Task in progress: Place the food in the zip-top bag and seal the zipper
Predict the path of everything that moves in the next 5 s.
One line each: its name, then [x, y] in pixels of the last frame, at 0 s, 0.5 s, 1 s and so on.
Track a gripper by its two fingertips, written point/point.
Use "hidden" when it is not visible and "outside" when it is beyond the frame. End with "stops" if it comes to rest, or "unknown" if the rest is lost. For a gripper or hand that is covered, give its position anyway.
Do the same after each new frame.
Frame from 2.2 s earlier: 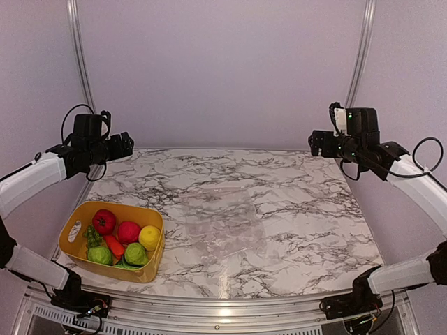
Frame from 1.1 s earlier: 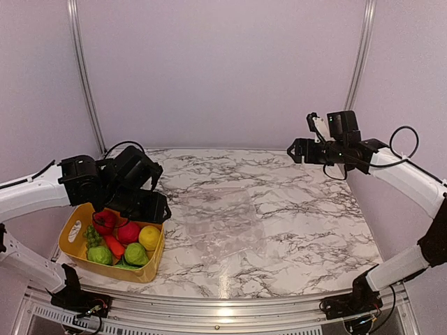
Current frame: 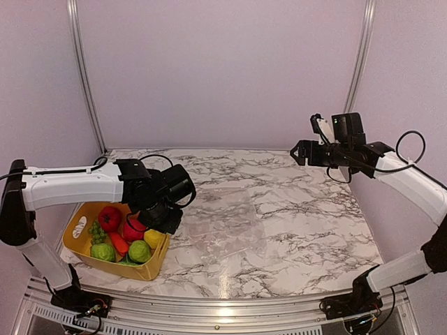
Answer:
yellow plastic basket: [117, 239] [148, 215] [158, 217] [172, 216] stops
clear zip-top bag: [223, 222] [223, 222] [231, 222] [243, 222] [248, 222] [258, 206] [266, 185] [262, 184] [256, 188] [250, 167] [245, 146]
red tomato: [110, 218] hidden [176, 199] [191, 200] [196, 198] hidden [194, 198] stops
green cabbage: [103, 253] hidden hidden hidden hidden hidden [162, 209] stops
green cabbage: [140, 251] [146, 235] hidden hidden hidden [172, 235] stops
robot's left gripper: [168, 227]/[169, 227] [177, 235]/[177, 235] [175, 249]/[175, 249] [188, 248]/[188, 248] [193, 230]/[195, 245] [202, 166]/[219, 189] [189, 134]/[209, 140] [201, 154]/[212, 164] [210, 162]/[214, 169] [219, 159]/[219, 159] [234, 129]/[234, 129]
robot's right gripper: [291, 153]/[312, 154] [291, 159]/[311, 162] [283, 176]/[300, 179] [269, 205]/[286, 208] [264, 208]/[276, 212] [273, 185]/[273, 185] [282, 155]/[282, 155] [278, 159]/[278, 159] [269, 162]/[269, 162] [262, 157]/[270, 153] [265, 127]/[281, 129]

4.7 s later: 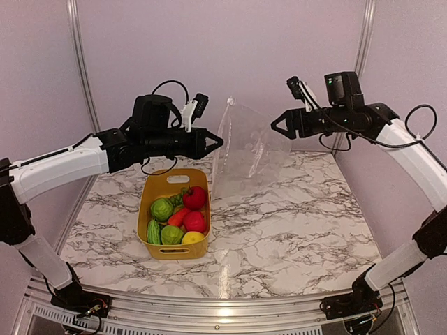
clear zip-top bag: [249, 148] [242, 145] [245, 153] [259, 152] [277, 147] [307, 144] [312, 178] [296, 183] [293, 183] stops
robot's left gripper: [222, 143]/[222, 143] [240, 130]/[240, 130] [243, 133]/[243, 133] [242, 145]/[242, 145] [236, 151]/[251, 148] [192, 146]/[208, 144] [173, 169]/[198, 168] [172, 190]/[196, 191] [175, 198]/[198, 197] [184, 200]/[202, 198] [182, 198]/[198, 196]
robot's right gripper: [272, 127]/[287, 124] [251, 138]/[267, 139] [254, 134]/[263, 134] [275, 131]/[275, 131] [285, 133]/[285, 133] [324, 118]/[324, 118] [287, 168]/[287, 168] [276, 173]/[276, 173] stops

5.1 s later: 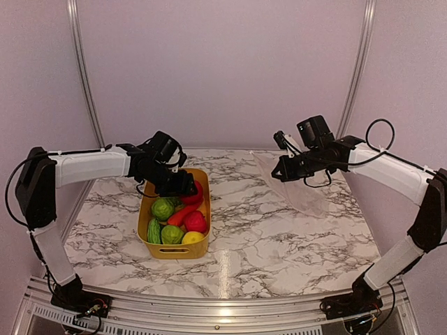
clear zip-top bag: [292, 184] [283, 185] [273, 183] [274, 185] [276, 187] [273, 190] [270, 191] [272, 183] [271, 190] [276, 184] [265, 180]
red tomato: [191, 193] [200, 163] [233, 140] [245, 158] [243, 171] [246, 162] [244, 165] [240, 179] [241, 160] [251, 168] [259, 184]
robot's left gripper: [180, 194]/[196, 193] [188, 166]/[202, 161] [226, 148]/[236, 138] [235, 167]/[246, 158] [233, 178]/[246, 170] [237, 168]/[251, 160] [241, 172]/[256, 163] [229, 184]/[246, 178] [231, 167]/[247, 159] [242, 175]/[256, 167] [242, 179]/[261, 168]
robot's right gripper: [272, 175]/[272, 175] [262, 177]/[262, 177] [253, 171]/[253, 171] [254, 165]/[254, 165] [258, 159]/[258, 159] [256, 158]/[256, 158] [254, 156]/[254, 156] [257, 158]/[257, 158] [255, 168]/[255, 168] [254, 153]/[254, 153] [246, 148]/[246, 148]

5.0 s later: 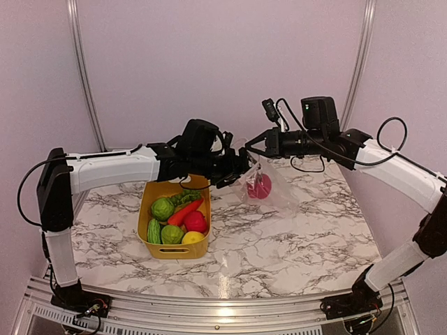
clear zip-top bag: [264, 179] [248, 184] [246, 184] [248, 181] [265, 167] [278, 164] [280, 174] [278, 173] stops
red tomato: [259, 186] [249, 199] [249, 200] [251, 199] [264, 186] [279, 178] [289, 181] [287, 182] [285, 183] stops
robot's left gripper: [240, 179]/[260, 167] [224, 159]/[244, 147] [213, 164]/[227, 157] [230, 163]/[230, 163] [245, 152]/[246, 151] [243, 163]/[254, 156] [186, 158]/[212, 151] [159, 170]/[184, 167] [161, 182]/[183, 186] [156, 193]/[180, 201] [156, 191]/[175, 207]
robot's right gripper: [246, 147]/[246, 147] [247, 149]/[247, 149] [243, 158]/[243, 158] [247, 154]/[247, 154] [284, 122]/[284, 122] [284, 137]/[284, 137] [269, 157]/[269, 157] [269, 153]/[269, 153] [267, 153]/[267, 153] [266, 154]/[266, 154] [265, 157]/[265, 157]

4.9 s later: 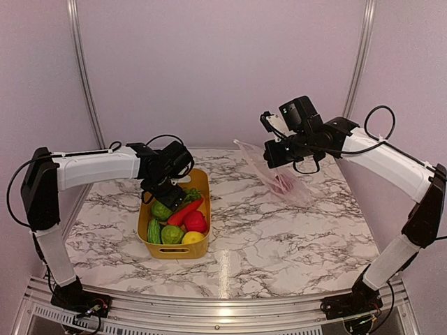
clear zip-top bag: [275, 174] [275, 174] [274, 174] [270, 174] [265, 174] [259, 175] [256, 174] [257, 178] stops
red tomato: [283, 184] [283, 184] [282, 184] [279, 185] [274, 187] [264, 190] [263, 191] [264, 193] [261, 193] stops
green cabbage: [162, 209] [162, 209] [169, 199] [189, 174] [210, 151] [236, 138] [236, 152] [240, 156] [255, 184] [267, 207] [267, 207]
robot's left gripper: [156, 189]/[176, 204] [157, 195]/[175, 210] [155, 200]/[171, 213] [166, 177]/[185, 185] [197, 148]/[214, 145] [225, 137]/[238, 130] [225, 153]/[239, 145] [231, 157]/[247, 149] [225, 154]/[248, 143] [213, 155]/[226, 149] [224, 167]/[234, 163]
robot's right gripper: [265, 157]/[265, 157] [265, 157]/[265, 157] [265, 157]/[265, 157] [263, 157]/[263, 157] [254, 152]/[254, 152] [250, 147]/[250, 147] [250, 147]/[250, 147] [248, 146]/[248, 146] [248, 143]/[248, 143] [246, 149]/[246, 149] [245, 151]/[245, 151]

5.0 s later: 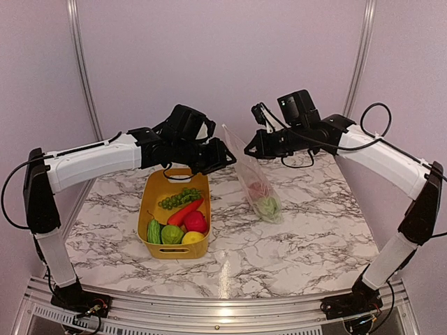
clear zip-top bag: [254, 177] [254, 178] [253, 178] [258, 161] [259, 161] [261, 150] [265, 164] [264, 166] [262, 167] [261, 168] [259, 169]
red tomato: [258, 191] [258, 191] [258, 191] [258, 185] [251, 183] [248, 172] [266, 177] [270, 177] [268, 178] stops
green cabbage: [267, 207] [267, 207] [267, 207] [270, 199] [262, 196] [258, 188] [279, 188] stops
robot's left gripper: [225, 165]/[235, 161] [223, 156]/[232, 151] [225, 157]/[231, 153] [240, 151]/[240, 151] [241, 143]/[242, 143] [252, 121]/[252, 121] [239, 153]/[245, 150] [184, 148]/[210, 140] [145, 168]/[169, 167] [165, 180]/[187, 188] [175, 197]/[194, 207]
robot's right gripper: [245, 151]/[245, 151] [246, 157]/[246, 157] [247, 156]/[247, 156] [270, 111]/[270, 111] [275, 133]/[275, 133] [292, 111]/[292, 111] [270, 139]/[270, 139] [260, 140]/[260, 140] [258, 143]/[258, 143] [256, 146]/[256, 146] [254, 148]/[254, 148]

